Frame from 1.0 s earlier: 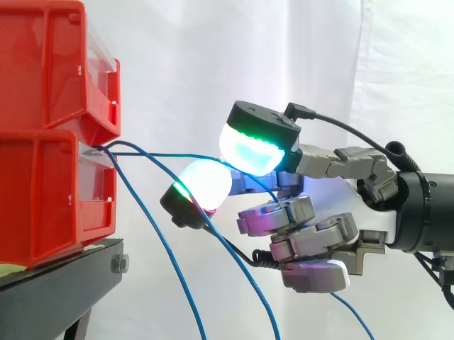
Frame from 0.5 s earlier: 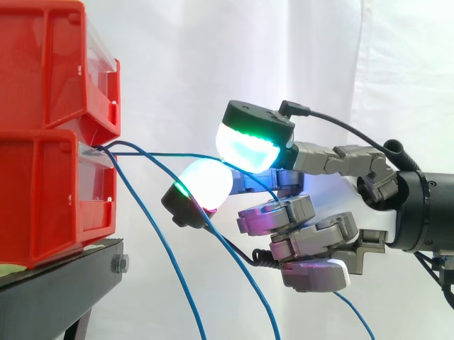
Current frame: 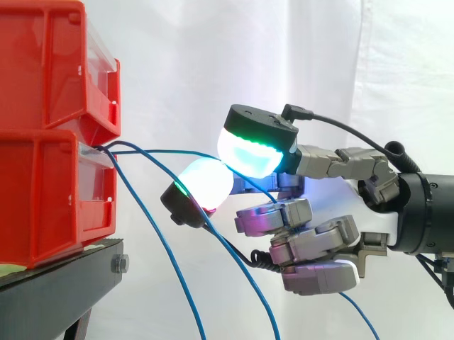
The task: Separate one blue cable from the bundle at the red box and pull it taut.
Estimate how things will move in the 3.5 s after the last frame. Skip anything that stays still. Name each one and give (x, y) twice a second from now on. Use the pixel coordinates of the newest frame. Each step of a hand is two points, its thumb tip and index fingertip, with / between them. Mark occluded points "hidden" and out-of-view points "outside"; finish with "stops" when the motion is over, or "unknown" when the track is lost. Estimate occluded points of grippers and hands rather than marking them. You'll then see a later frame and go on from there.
blue cable: (261, 189) (272, 182) (287, 183) (290, 192) (288, 195) (285, 198) stops
robot hand with glowing fingertips: (235, 166)/(221, 167) (248, 160)/(235, 159) (283, 174)/(269, 174) (302, 194)/(288, 194) (302, 199)/(288, 199) (303, 204)/(289, 205) stops

